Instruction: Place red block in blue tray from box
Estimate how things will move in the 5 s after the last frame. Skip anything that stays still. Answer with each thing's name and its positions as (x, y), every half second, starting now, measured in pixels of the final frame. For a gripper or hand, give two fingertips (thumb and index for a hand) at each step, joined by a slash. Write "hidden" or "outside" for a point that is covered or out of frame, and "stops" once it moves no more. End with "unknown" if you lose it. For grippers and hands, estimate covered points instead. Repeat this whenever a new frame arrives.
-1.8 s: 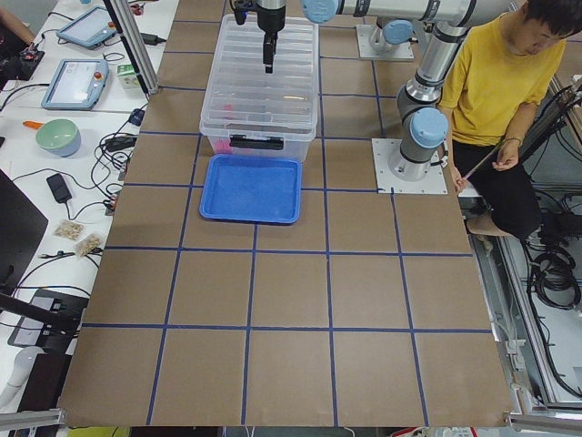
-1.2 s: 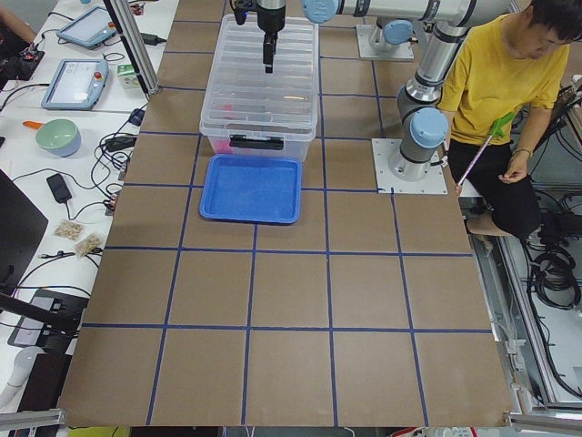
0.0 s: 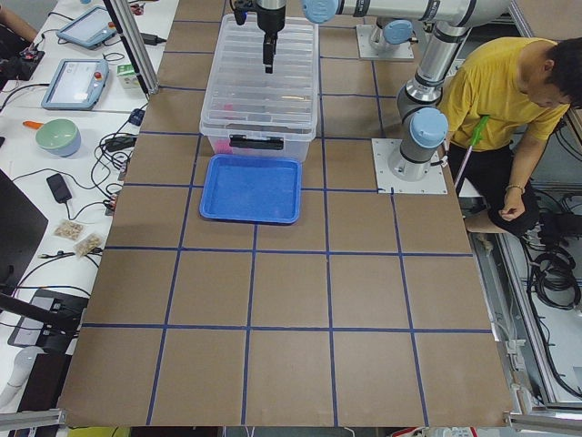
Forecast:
clear plastic box lid: (264, 73) (264, 73) (264, 73) (264, 73) (264, 67) (265, 61) (266, 55) (267, 49) (267, 45) stops
green-handled metal rod: (469, 152) (470, 151) (472, 152) (474, 155) (481, 182) (486, 199) (489, 210) (490, 210) (485, 200) (478, 199) (472, 198)
human hand on the left: outside outside outside outside (489, 185)/(483, 198) (493, 176)/(486, 191) (499, 162)/(490, 179) (502, 154)/(493, 171) (499, 153)/(489, 170) (487, 151)/(479, 168) (475, 150)/(468, 166)
human hand on the right: (503, 211)/(502, 217) (495, 199)/(495, 205) (491, 193)/(490, 198) (490, 189)/(487, 195) (479, 195)/(473, 202) (474, 197)/(469, 206) (474, 198)/(472, 208) (476, 198)/(476, 208) (481, 193)/(480, 203) (485, 178)/(484, 186) (489, 162)/(487, 170)
robot's right gripper: (275, 10)/outside (271, 18)/(274, 6) (271, 22)/(273, 11) (271, 25)/(273, 14) (271, 24)/(272, 12) (270, 16)/(271, 5) (270, 12)/(271, 1) (271, 8)/outside (271, 5)/outside stops

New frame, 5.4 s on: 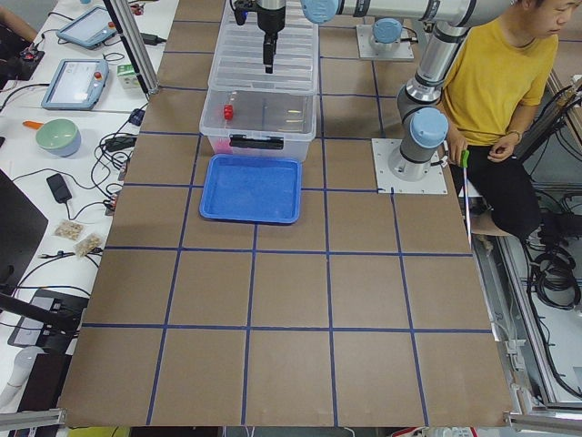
green-handled metal rod: (467, 198) (475, 212) (484, 226) (496, 227) (520, 190) (522, 189) (522, 194) hidden hidden hidden hidden
human hand on the right: (492, 151)/(489, 158) (498, 146)/(495, 153) (503, 141)/(500, 148) (507, 137)/(504, 144) (507, 137)/(503, 144) (527, 91)/(527, 92) (550, 38)/(555, 33) outside outside outside outside
robot's left gripper: (269, 74)/(272, 56) (269, 74)/(272, 56) (269, 74)/(272, 56) (269, 79)/(272, 61) (266, 98)/(270, 81) (264, 118)/(268, 101) (264, 129)/(267, 111) (265, 134)/(267, 117) (266, 139)/(268, 122) (267, 142)/(268, 124) (267, 146)/(268, 128)
robot's right gripper: (272, 3)/outside (272, 2)/outside outside outside outside outside outside outside stops

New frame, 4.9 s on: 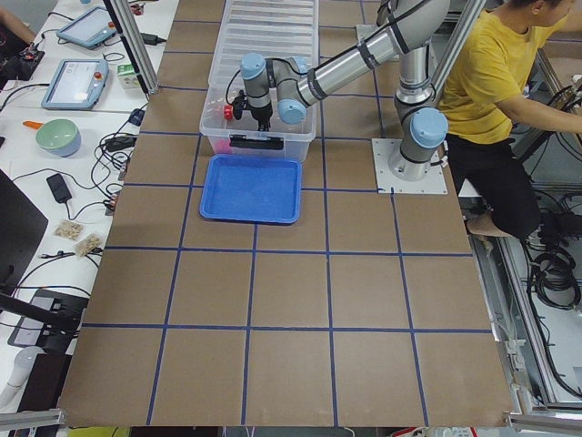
red block: hidden hidden hidden hidden (256, 122) (252, 126) (249, 135) (250, 157) (252, 180) (253, 191) (253, 191)
robot's left gripper: (267, 145)/(268, 128) (269, 147)/(270, 129) (273, 149)/(273, 132) (271, 145)/(272, 138) (264, 132)/(265, 125) (256, 109)/(257, 101) (252, 150)/(254, 142) (249, 187)/(252, 179) (252, 196)/(254, 188) (246, 194)/(251, 174) (247, 157)/(252, 135)

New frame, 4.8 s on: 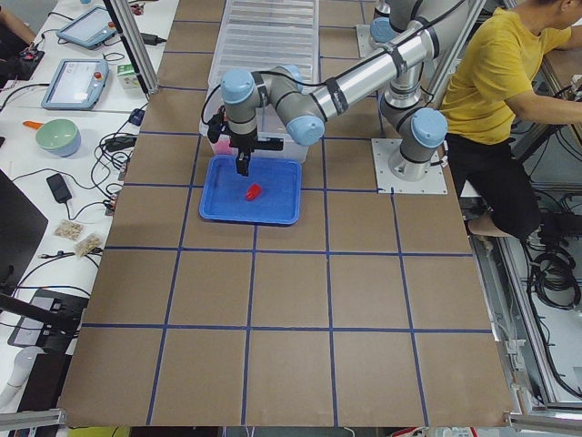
clear plastic box lid: (267, 41) (267, 41) (267, 41) (267, 43) (267, 50) (265, 61) (264, 68) (264, 73) stops
robot's left gripper: (246, 177)/(251, 155) (250, 113)/(256, 93) (267, 76)/(272, 59) stops
robot's right gripper: outside outside outside outside (272, 6)/outside (271, 16)/(272, 4) (272, 20)/(272, 8) (273, 23)/(272, 11) (271, 23)/(270, 11) (271, 8)/outside outside

